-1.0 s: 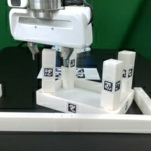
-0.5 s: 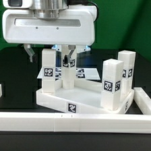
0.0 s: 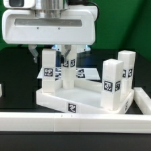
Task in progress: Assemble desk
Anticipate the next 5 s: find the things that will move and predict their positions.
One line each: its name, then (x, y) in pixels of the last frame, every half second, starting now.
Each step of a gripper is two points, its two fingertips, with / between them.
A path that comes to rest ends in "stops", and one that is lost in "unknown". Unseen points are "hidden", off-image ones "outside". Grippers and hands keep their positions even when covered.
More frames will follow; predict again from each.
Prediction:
white desk leg: (69, 66) (70, 66) (71, 66) stops
gripper: (40, 62)/(60, 63) (44, 63)/(56, 63) (45, 62)/(55, 64) (47, 62)/(52, 65) (49, 62)/(50, 65) (45, 61)/(56, 67) (41, 61)/(61, 66) (37, 61)/(63, 64) (37, 63)/(65, 62) (44, 63)/(56, 62) (44, 62)/(56, 63)

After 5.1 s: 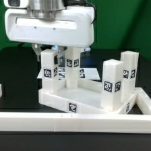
white desk leg: (50, 72) (49, 72) (49, 72) (50, 72) (50, 72) (50, 72) (50, 71) (50, 71) (50, 70) (51, 70) (52, 69)
white desk leg: (72, 66) (72, 66) (72, 66) (71, 66) (71, 66) (71, 66) (72, 66) (72, 66) (73, 65) (75, 65) (76, 64)
white desk leg: (112, 86) (112, 86) (113, 86) (113, 86) (113, 86) (113, 86) (112, 86) (110, 86) (109, 86) (108, 86) (107, 86)
gripper: (44, 62)/(56, 63) (44, 61)/(52, 64) (46, 61)/(51, 64) (41, 60)/(58, 66) (39, 62)/(64, 65) (40, 65)/(67, 64) (44, 65)/(60, 64) (44, 65)/(56, 64) (44, 64)/(55, 65) (46, 63)/(55, 65) (48, 62)/(54, 65)

